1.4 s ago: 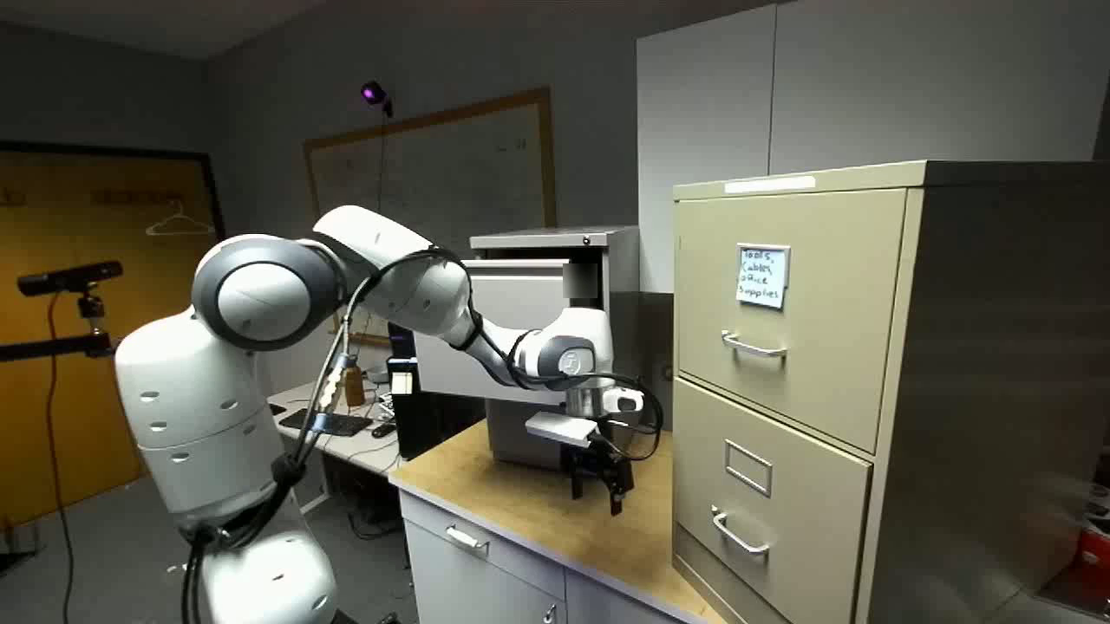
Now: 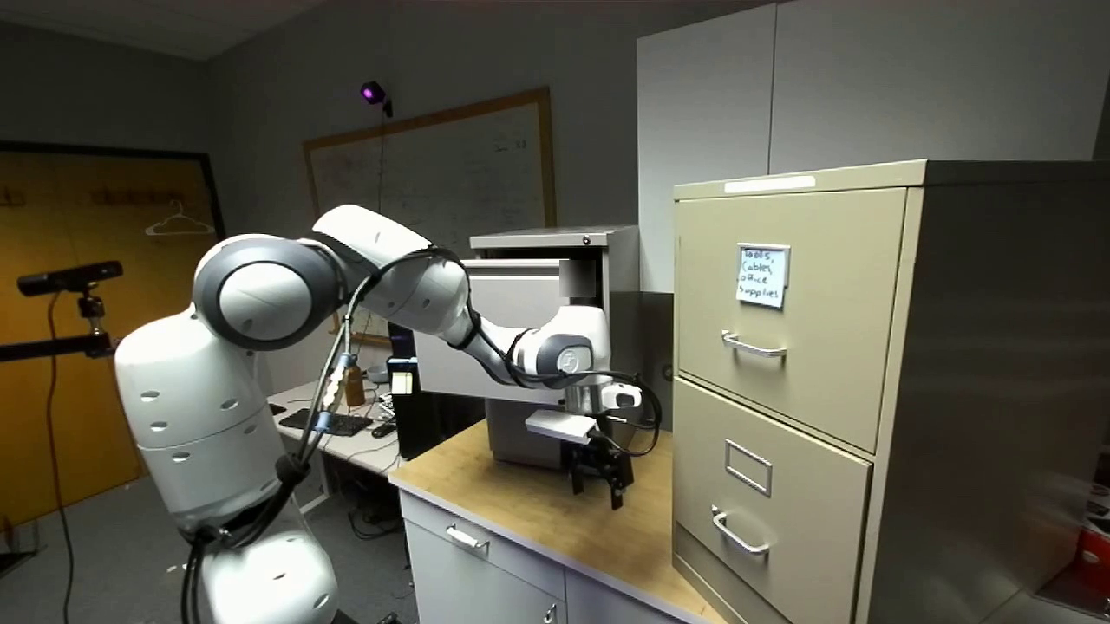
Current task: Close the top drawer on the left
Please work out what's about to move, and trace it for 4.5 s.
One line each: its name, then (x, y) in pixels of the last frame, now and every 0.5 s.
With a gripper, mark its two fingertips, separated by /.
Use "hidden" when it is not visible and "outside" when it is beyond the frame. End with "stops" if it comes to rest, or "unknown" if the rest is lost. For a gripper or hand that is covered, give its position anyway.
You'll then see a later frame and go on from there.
gray cabinet drawer: (506, 331) (506, 331) (506, 331) (506, 331) (506, 331) (506, 331) (510, 328) (520, 322) (529, 315) (534, 312)
gripper: (619, 508)/(582, 495) (621, 464)/(584, 455) (600, 421)/(572, 415) (564, 404)/(557, 403) (547, 374)/(545, 374) (525, 356)/(524, 356) (524, 343)/(523, 343) (528, 336)/(528, 336) (536, 324)/(535, 324) (546, 315)/(545, 315)

